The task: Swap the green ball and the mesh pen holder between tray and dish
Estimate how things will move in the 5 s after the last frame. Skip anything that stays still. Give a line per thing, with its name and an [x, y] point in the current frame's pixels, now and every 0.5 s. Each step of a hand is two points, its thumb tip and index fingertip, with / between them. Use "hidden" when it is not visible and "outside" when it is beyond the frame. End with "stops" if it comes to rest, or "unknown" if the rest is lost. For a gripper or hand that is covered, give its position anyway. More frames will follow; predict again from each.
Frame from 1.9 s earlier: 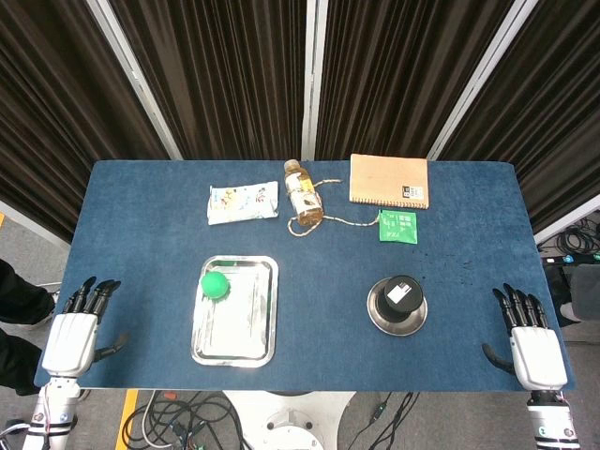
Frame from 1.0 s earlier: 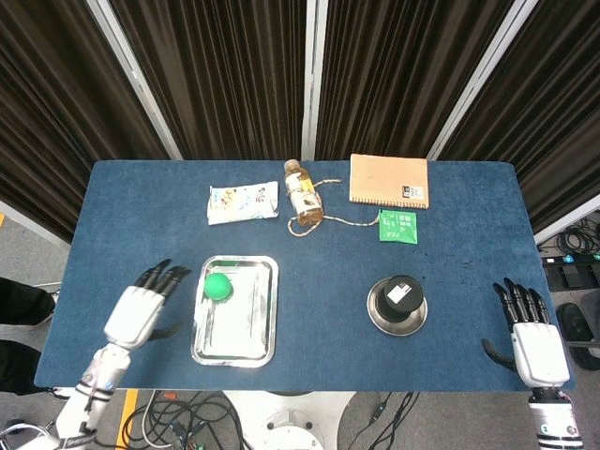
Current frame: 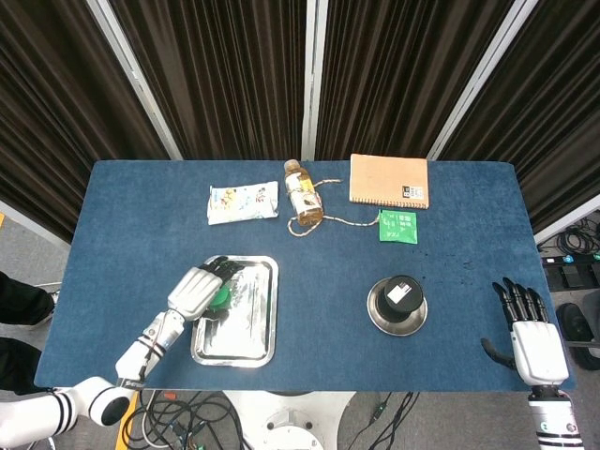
green ball: [217, 295] [217, 297] [224, 296] [279, 299] [303, 306] [313, 310] stops
left robot hand: [227, 313]/[244, 266] [231, 310]/[243, 276] [241, 306]/[251, 277] [294, 311]/[310, 283] [318, 317]/[334, 290] [329, 321]/[344, 293] [328, 320]/[347, 287] [279, 313]/[294, 268] [168, 320]/[170, 266] [152, 327]/[150, 276] [148, 329]/[146, 278]
right robot hand: [482, 338]/[493, 282] [485, 339]/[496, 283] [486, 338]/[497, 283] [498, 336]/[515, 280] [509, 337]/[529, 282] [512, 337]/[533, 281] [517, 337]/[538, 282] [501, 336]/[515, 279] [438, 321]/[426, 265] [401, 318]/[380, 266] [393, 314]/[377, 272]

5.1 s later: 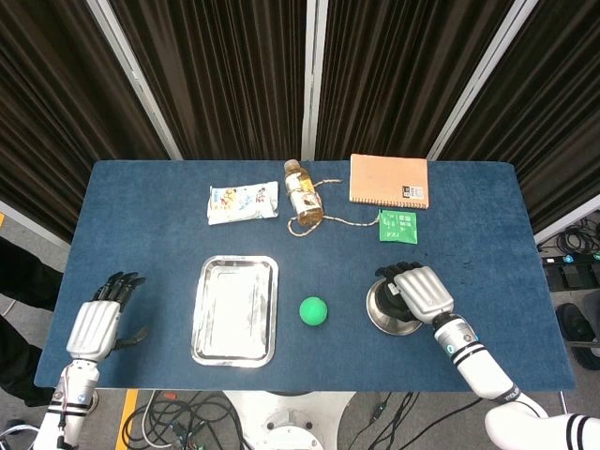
green ball: [313, 311] [313, 311] [313, 311] [313, 311] [313, 311] [313, 311] [313, 311] [314, 312] [314, 307] [382, 298] [393, 299]
black mesh pen holder: [397, 297] [367, 273] [319, 253] [300, 253] stops
left robot hand: [147, 329]/[145, 278] [140, 325]/[135, 275] [133, 325]/[128, 276] [136, 327]/[130, 278] [139, 330]/[136, 280] [145, 334]/[141, 285] [142, 334]/[138, 286] [141, 335]/[137, 287] [141, 336]/[137, 288] [152, 324]/[149, 274] [153, 314]/[151, 265]
right robot hand: [391, 313]/[376, 273] [362, 289]/[343, 250] [312, 267]/[293, 233] [297, 274]/[277, 228] [321, 296]/[289, 243] [336, 332]/[302, 286] [326, 331]/[295, 291] [321, 329]/[296, 298] [320, 323]/[299, 295] [384, 317]/[370, 284] [395, 320]/[379, 283]

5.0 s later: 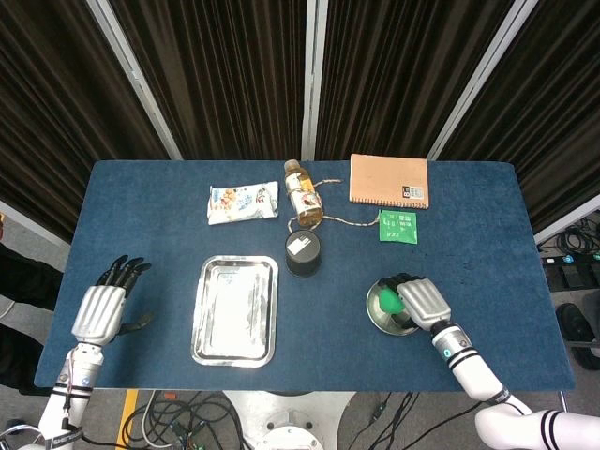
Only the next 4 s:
black mesh pen holder: [303, 254] [303, 254] [303, 254] [303, 254] [303, 254] [303, 254] [278, 256] [224, 288] [229, 288]
left robot hand: [153, 314]/[151, 265] [176, 289]/[180, 239] [245, 269]/[261, 218] [268, 268]/[296, 220] [288, 275]/[316, 228] [290, 274]/[319, 232] [267, 278]/[294, 235] [213, 310]/[234, 263] [218, 314]/[235, 255]
right robot hand: [395, 320]/[379, 283] [418, 323]/[407, 263] [469, 313]/[482, 247] [478, 309]/[493, 243] [483, 307]/[500, 241] [483, 306]/[501, 241] [485, 304]/[502, 240] [479, 306]/[496, 242] [479, 306]/[496, 242]

